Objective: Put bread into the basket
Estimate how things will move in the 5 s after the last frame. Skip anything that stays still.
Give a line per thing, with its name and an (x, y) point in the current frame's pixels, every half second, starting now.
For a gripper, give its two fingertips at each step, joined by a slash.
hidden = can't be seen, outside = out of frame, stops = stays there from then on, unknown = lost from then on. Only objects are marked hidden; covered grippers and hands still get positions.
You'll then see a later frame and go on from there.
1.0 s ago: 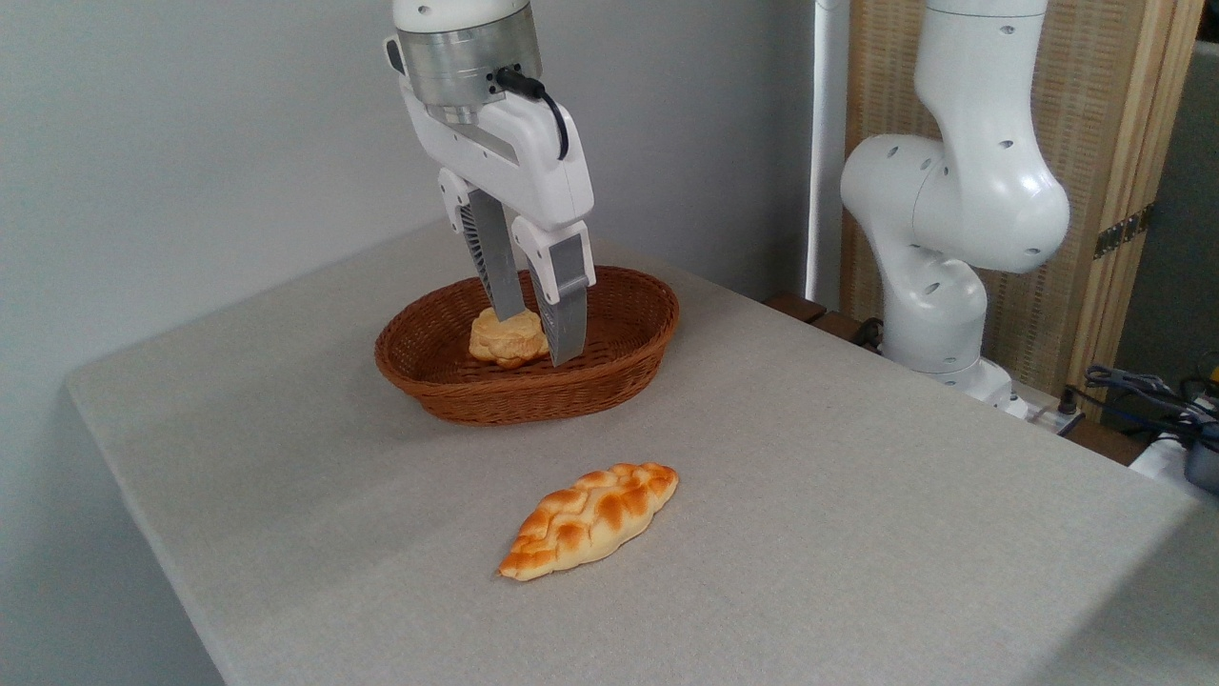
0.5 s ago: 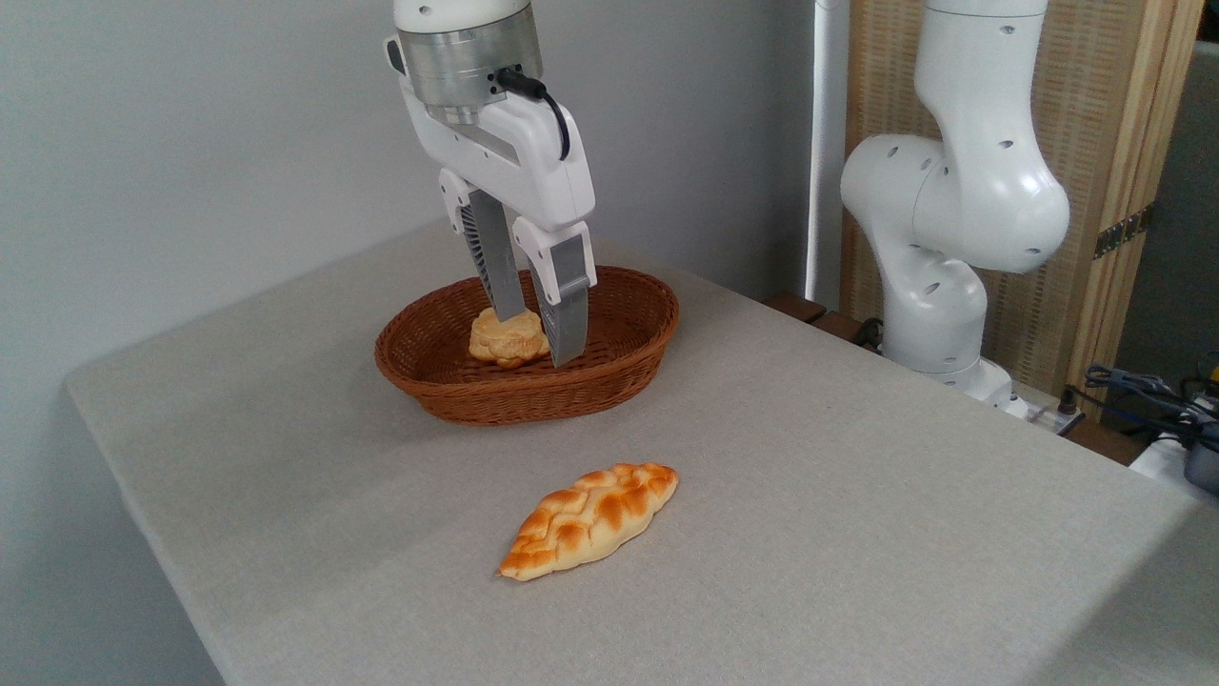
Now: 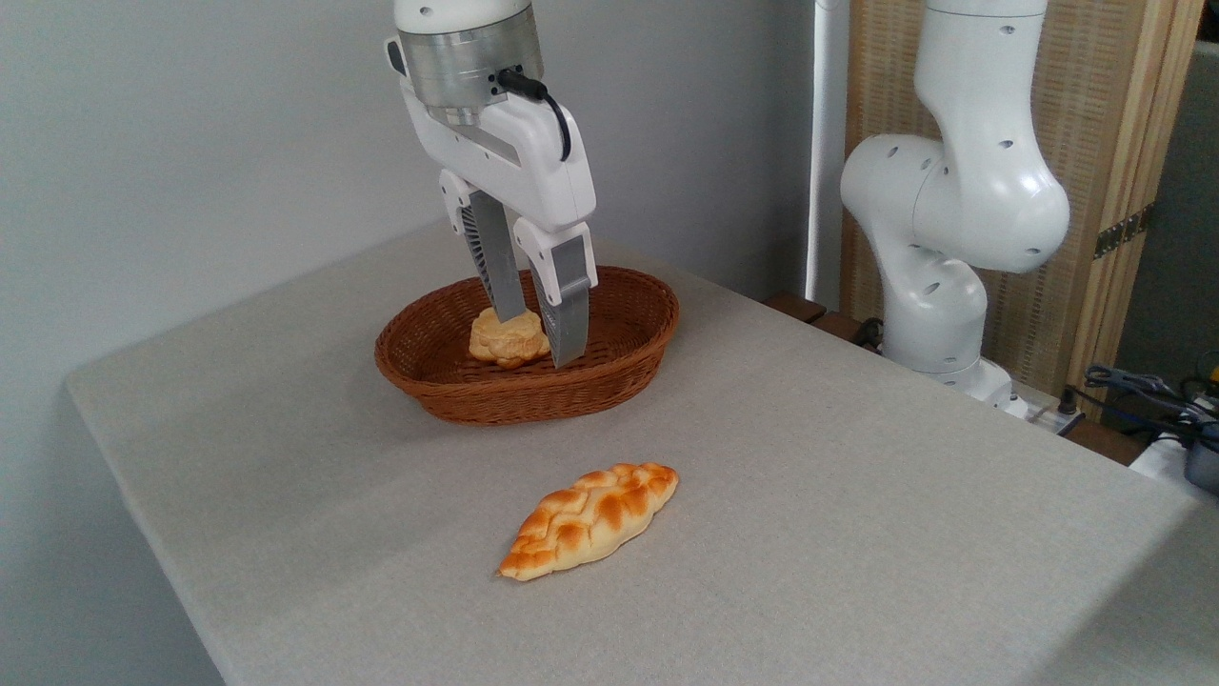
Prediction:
long braided bread: (589, 520) (589, 520) (589, 520) (589, 520) (589, 521) (580, 512) (539, 462) (519, 352) (530, 284) (551, 303) (556, 326)
robot gripper: (570, 360)/(511, 316) (579, 461)/(520, 412) (605, 506)/(547, 458) (619, 535)/(564, 489) (619, 541)/(567, 497) (601, 523)/(566, 493) (558, 471)/(528, 442) (531, 360)/(510, 335) (531, 295)/(530, 276) (552, 318)/(552, 295) (551, 322)/(552, 288)

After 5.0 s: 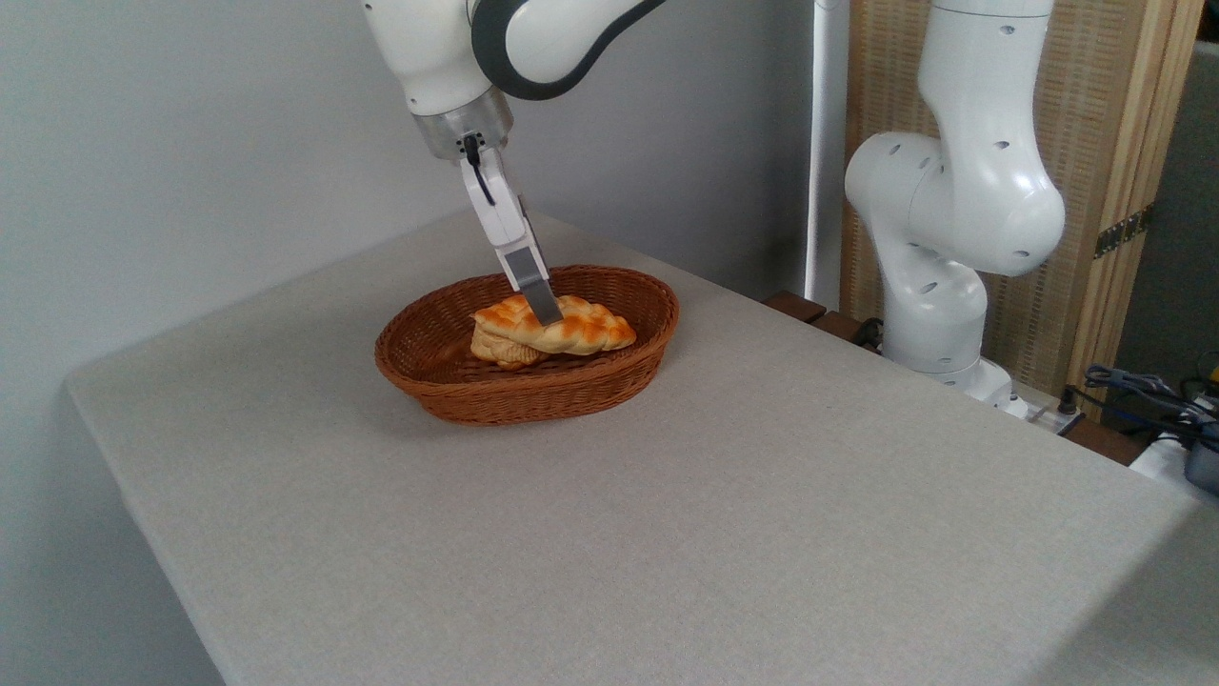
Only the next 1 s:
robot gripper: (551, 322)/(552, 288) (555, 341)/(530, 301) (560, 360)/(509, 314)

